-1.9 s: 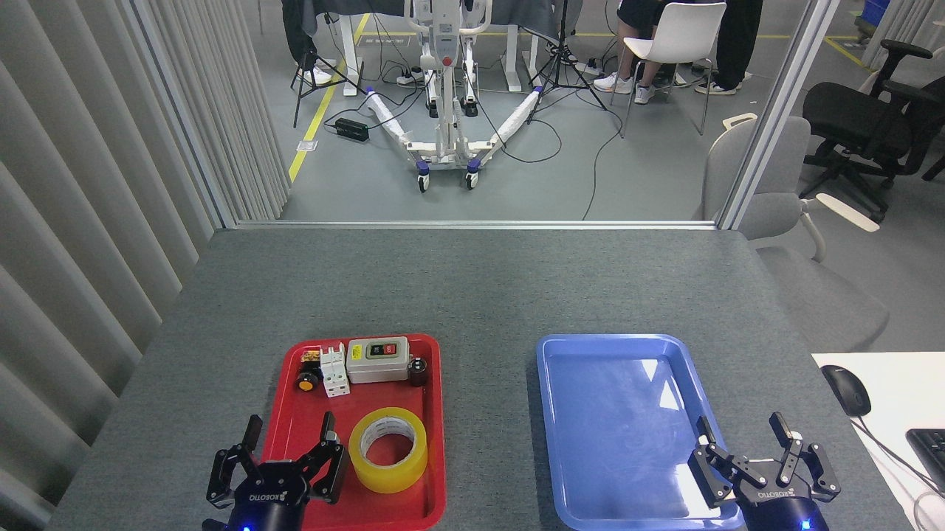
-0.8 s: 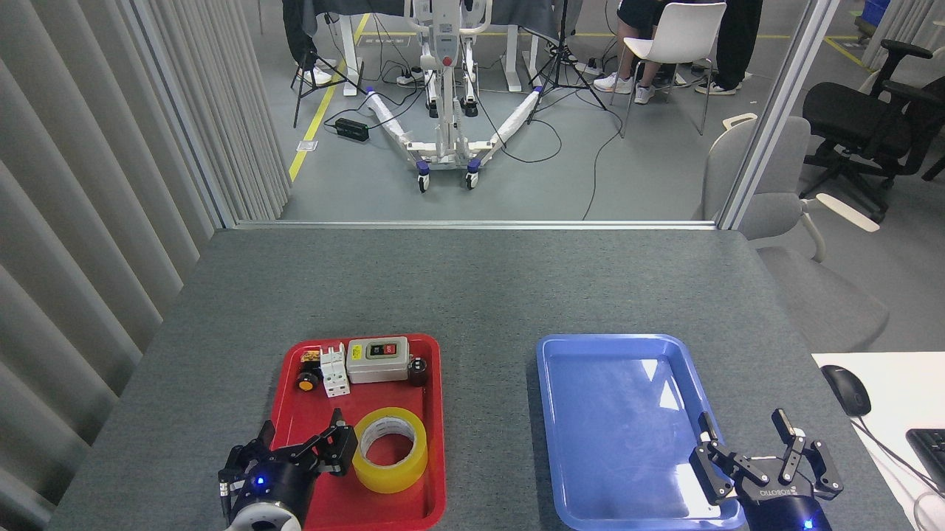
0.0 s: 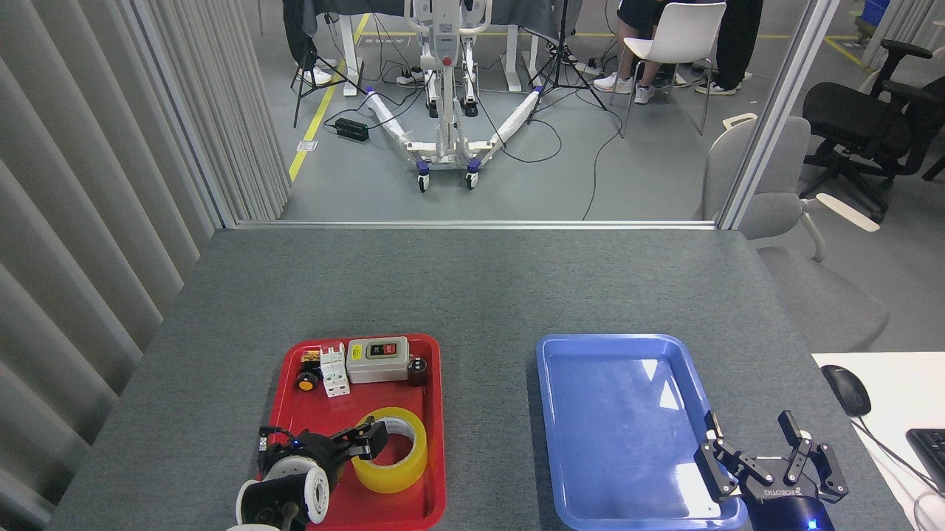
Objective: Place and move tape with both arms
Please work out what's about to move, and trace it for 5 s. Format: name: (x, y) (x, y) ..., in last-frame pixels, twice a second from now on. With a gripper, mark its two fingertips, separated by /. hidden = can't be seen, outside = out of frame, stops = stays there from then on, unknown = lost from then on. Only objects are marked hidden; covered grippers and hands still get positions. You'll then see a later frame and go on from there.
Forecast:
yellow tape roll: (388, 450) (388, 450) (387, 450) (383, 450) (378, 449) (404, 424) (424, 414) (482, 441) (492, 463) (493, 471) (486, 465)
robot's left gripper: (307, 436)/(368, 421) (317, 451)/(373, 438) (325, 456)/(374, 445) (325, 453)/(361, 446) (335, 449)/(341, 448) (388, 425)/(388, 425) (436, 424)/(436, 424) (501, 453)/(501, 453) (513, 475)/(513, 475) (516, 486)/(516, 486) (503, 474)/(503, 474)
robot's right gripper: (785, 413)/(713, 413) (784, 413)/(713, 412) (785, 412)/(714, 411) (790, 409)/(718, 408) (786, 408)/(713, 407) (786, 407)/(714, 406) (781, 400)/(708, 404) (721, 403)/(678, 432) (663, 420)/(642, 470) (582, 422)/(567, 482) (526, 421)/(507, 478)

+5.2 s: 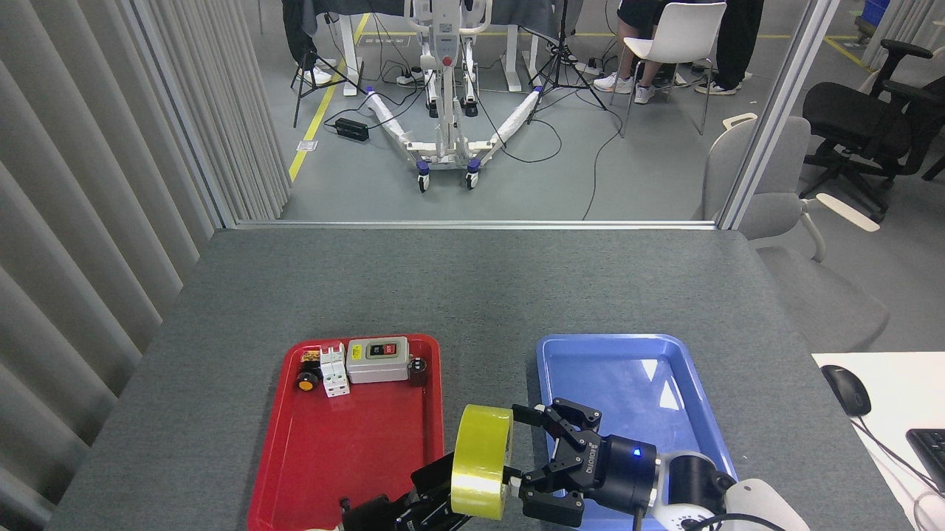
yellow tape roll: (481, 462) (474, 457) (468, 454) (465, 457) (464, 459) (488, 447) (599, 399) (655, 407) (640, 417) stops
robot's left gripper: (502, 470)/(502, 470) (494, 466)/(494, 466) (489, 463)/(489, 463) (486, 463)/(486, 463) (473, 478)/(466, 448) (469, 481)/(465, 454) (365, 409)/(387, 386) (330, 393)/(379, 385) (326, 396)/(380, 394) (307, 406)/(373, 411) (308, 405)/(374, 410)
robot's right gripper: (509, 413)/(489, 466) (475, 404)/(458, 442) (472, 405)/(459, 432) (471, 413)/(463, 429) (472, 418)/(465, 433) (472, 417)/(465, 431) (633, 359)/(624, 364) (681, 406)/(668, 405) (673, 419)/(660, 418) (683, 414)/(657, 410) (689, 395)/(647, 390)

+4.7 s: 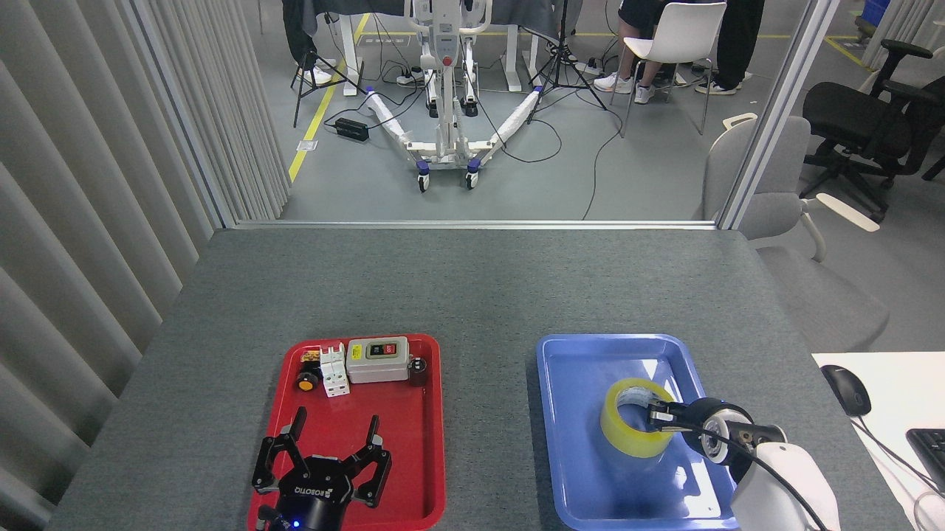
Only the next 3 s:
robot's right gripper: (684, 410)/(656, 406) (712, 378)/(656, 376) (740, 369)/(675, 372) (760, 431)/(690, 428) (778, 439)/(705, 440) stops

